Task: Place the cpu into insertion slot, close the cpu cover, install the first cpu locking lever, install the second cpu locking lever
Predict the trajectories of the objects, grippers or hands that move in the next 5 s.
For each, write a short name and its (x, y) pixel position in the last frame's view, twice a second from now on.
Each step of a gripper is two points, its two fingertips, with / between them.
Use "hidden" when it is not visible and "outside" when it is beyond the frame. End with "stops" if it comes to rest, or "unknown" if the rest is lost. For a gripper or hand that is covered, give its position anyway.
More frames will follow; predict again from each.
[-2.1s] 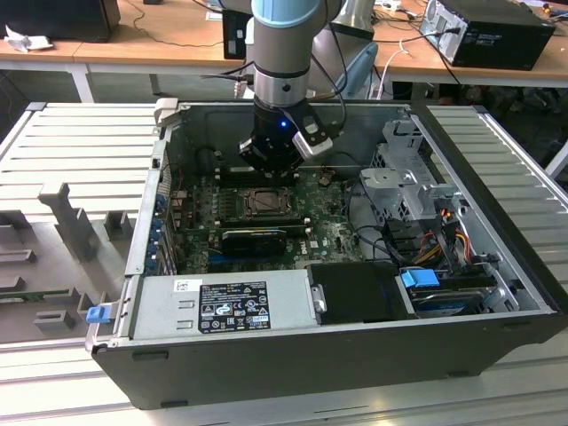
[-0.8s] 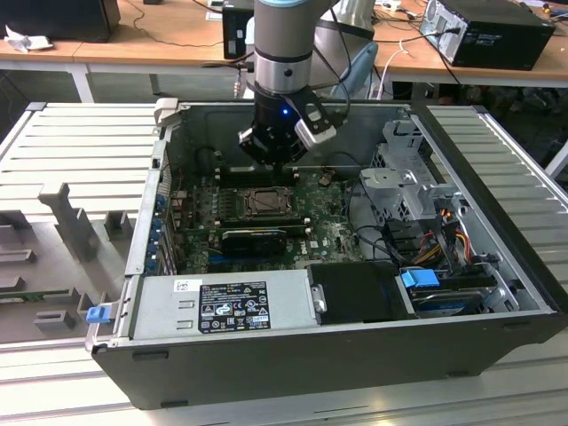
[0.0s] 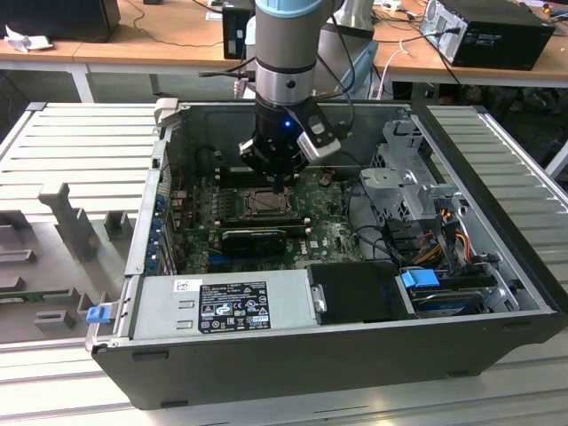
gripper: (277, 190)/(277, 190) (277, 198)/(277, 198) (278, 203)/(277, 203) (271, 209)/(270, 209) (256, 210)/(256, 210) (255, 212)/(255, 212) (254, 213)/(254, 213) (252, 214)/(252, 214) (250, 218)/(250, 218) stops

